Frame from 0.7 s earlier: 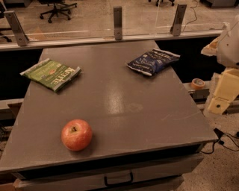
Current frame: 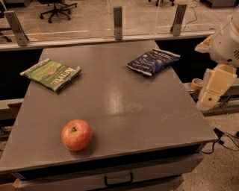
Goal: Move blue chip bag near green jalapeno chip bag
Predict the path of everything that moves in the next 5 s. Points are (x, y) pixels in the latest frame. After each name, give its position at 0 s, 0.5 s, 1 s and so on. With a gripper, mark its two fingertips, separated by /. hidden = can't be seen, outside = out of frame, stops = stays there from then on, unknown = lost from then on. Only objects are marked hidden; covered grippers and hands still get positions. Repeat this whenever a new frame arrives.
blue chip bag: (153, 62) (153, 62) (153, 62) (153, 62) (152, 62) (152, 61) (152, 60) (152, 58) (152, 56) (136, 53) (116, 51)
robot gripper: (202, 108)/(196, 49) (179, 92)/(180, 44) (156, 76)/(164, 40) (147, 75)/(157, 45) (144, 76)/(154, 50) (146, 69)/(152, 54) (147, 63)/(151, 54) (147, 58)/(150, 51) (147, 52)/(148, 49) (131, 49)/(132, 45) (111, 47)/(112, 44)

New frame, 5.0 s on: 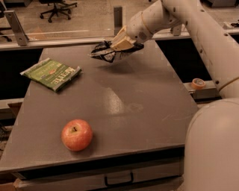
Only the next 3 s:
blue chip bag: (116, 51) (105, 58) (98, 60) stops
robot gripper: (111, 47)/(112, 44) (100, 54)/(101, 50) (94, 58)/(94, 54) (91, 63)/(91, 50) (100, 67)/(100, 36) (116, 59)/(122, 21) (143, 40)/(156, 3)

